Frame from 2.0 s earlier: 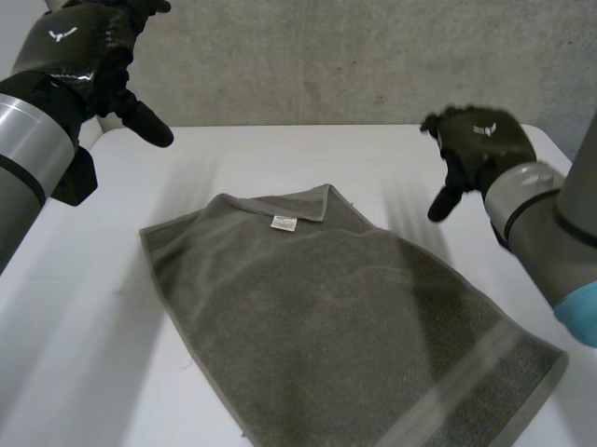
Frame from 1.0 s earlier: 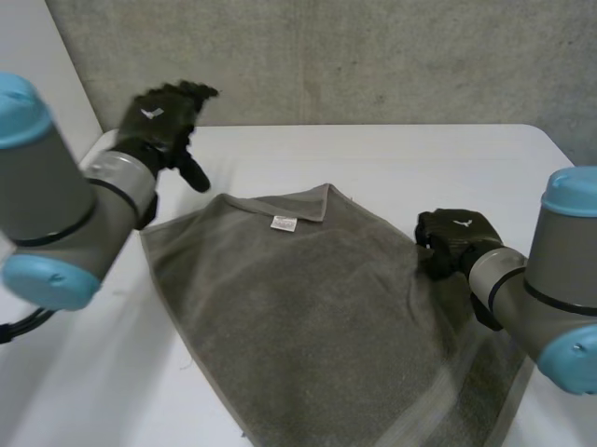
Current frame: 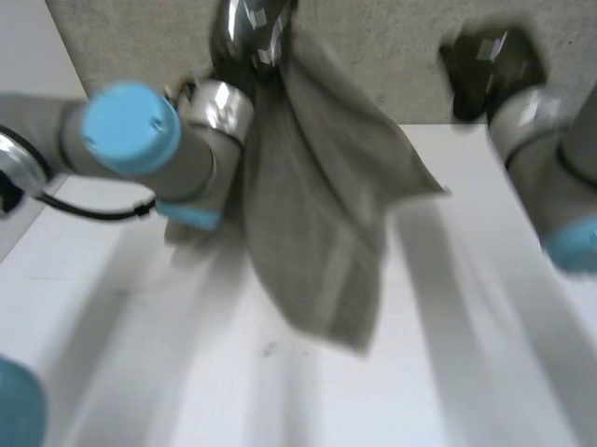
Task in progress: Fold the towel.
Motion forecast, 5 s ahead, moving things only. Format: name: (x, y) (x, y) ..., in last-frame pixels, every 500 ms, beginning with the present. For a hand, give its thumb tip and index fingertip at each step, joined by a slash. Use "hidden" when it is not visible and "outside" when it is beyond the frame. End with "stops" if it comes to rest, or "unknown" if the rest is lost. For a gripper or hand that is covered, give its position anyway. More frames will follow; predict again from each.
grey towel: (306, 186) (273, 192) (239, 197) (226, 209) (244, 230) (262, 252) (259, 143) (287, 100) (310, 234) (338, 246) (343, 247)
left robot hand: (285, 42)/(291, 9) (252, 72)/(262, 40) (220, 103)/(232, 70) (202, 137)/(216, 106) (207, 177)/(218, 149) (211, 217)/(221, 192) outside (199, 121)/(202, 90) (254, 254)/(270, 225) (264, 236)/(307, 188) (301, 273)/(319, 255)
right robot hand: (462, 115)/(445, 54) (390, 178)/(378, 111) (318, 240)/(310, 168) (291, 269)/(285, 202) (333, 248)/(324, 202) (375, 227)/(363, 202) (396, 114)/(384, 100) (376, 124)/(361, 101) (412, 245)/(402, 230) (439, 258)/(429, 242) (443, 264)/(433, 249)

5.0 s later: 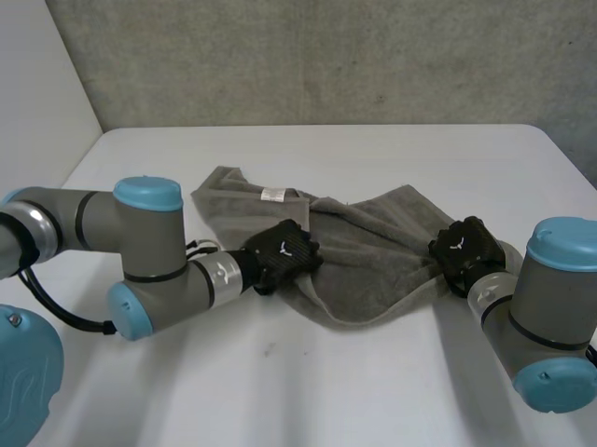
grey towel: (343, 247) (347, 231) (330, 252) (310, 110) (297, 157) (292, 231) (289, 238) (288, 238) (288, 238) (288, 236) (290, 225)
left robot hand: (303, 275)/(319, 259) (291, 219)/(302, 206) (230, 260)/(242, 251) outside (201, 228)/(208, 209) (195, 252)/(210, 217) (151, 281)/(180, 232) (134, 289)/(162, 244) (137, 294)/(165, 248) (144, 264)/(158, 239) (132, 233)/(142, 214)
right robot hand: (443, 264)/(433, 250) (447, 254)/(438, 238) (463, 277)/(453, 262) outside (409, 249)/(397, 234) (425, 256)/(414, 240) (433, 261)/(423, 246) (432, 264)/(422, 249) (431, 264)/(421, 249) (430, 267)/(420, 252) (438, 254)/(428, 238)

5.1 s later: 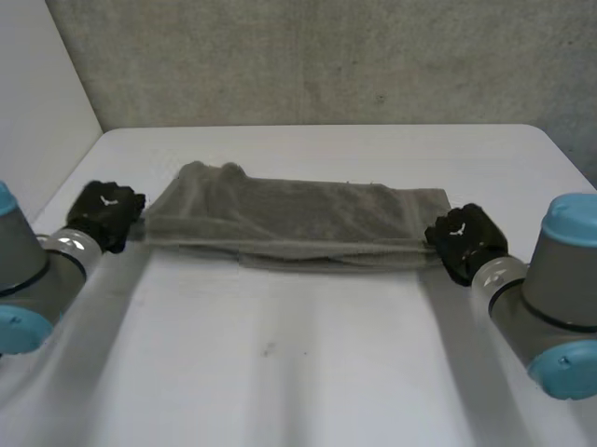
grey towel: (290, 223) (302, 241) (313, 259) (320, 272) (320, 277) (324, 260) (328, 250) (325, 249) (325, 249) (364, 252) (380, 260)
left robot hand: (131, 228)/(140, 210) (127, 255)/(138, 236) (123, 282)/(136, 263) (122, 295)/(136, 277) (123, 289)/(136, 270) (131, 248)/(141, 228) (171, 210)/(180, 193) (169, 206)/(201, 142) (156, 245)/(189, 166) (155, 262)/(189, 180) (160, 251)/(193, 166)
right robot hand: (439, 251)/(429, 236) (472, 261)/(459, 242) (505, 271)/(489, 249) (520, 290)/(503, 265) (508, 320)/(491, 298) (520, 259)/(508, 236) (488, 212)/(480, 191) (502, 181)/(498, 112) (506, 287)/(491, 235) (509, 236)/(500, 210) (438, 215)/(415, 177)

